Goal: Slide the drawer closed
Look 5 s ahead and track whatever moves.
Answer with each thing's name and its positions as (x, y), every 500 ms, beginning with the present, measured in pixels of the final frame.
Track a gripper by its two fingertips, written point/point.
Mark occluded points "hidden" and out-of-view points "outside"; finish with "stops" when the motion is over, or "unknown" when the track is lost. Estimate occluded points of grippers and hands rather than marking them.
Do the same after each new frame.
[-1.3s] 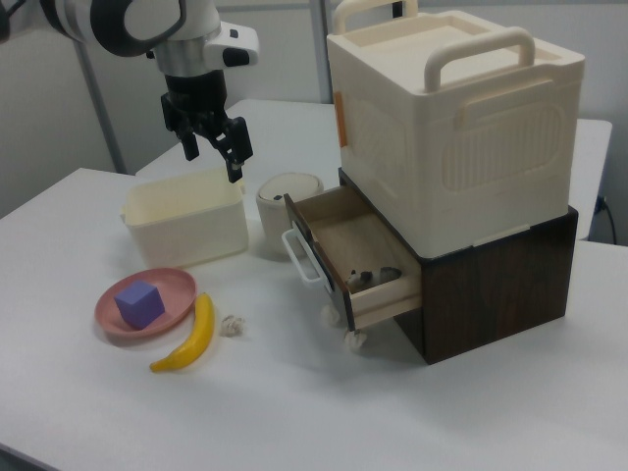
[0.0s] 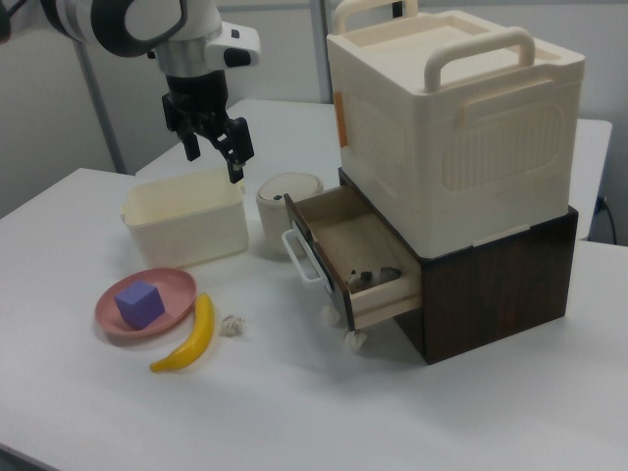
dark wooden drawer with white handle: (361, 246) (361, 246) (361, 246) (361, 246) (361, 246) (375, 241) (399, 233) (413, 227) (425, 223) stops
gripper: (239, 181)/(200, 161) (226, 200)/(195, 179) (215, 219)/(201, 208) (205, 261)/(204, 260) (252, 280)/(252, 279) (295, 297)/(295, 297) (339, 281)/(339, 280) (370, 267)/(370, 267) (374, 268)/(373, 267) (311, 246)/(311, 246) (227, 202)/(227, 202)

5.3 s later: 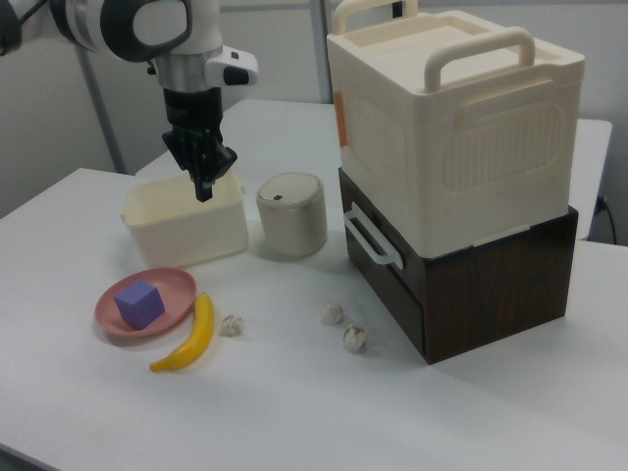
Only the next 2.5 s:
gripper: (210, 201)/(209, 201) (215, 202)/(201, 196) (232, 190)/(192, 172) (235, 183)/(195, 164) stops

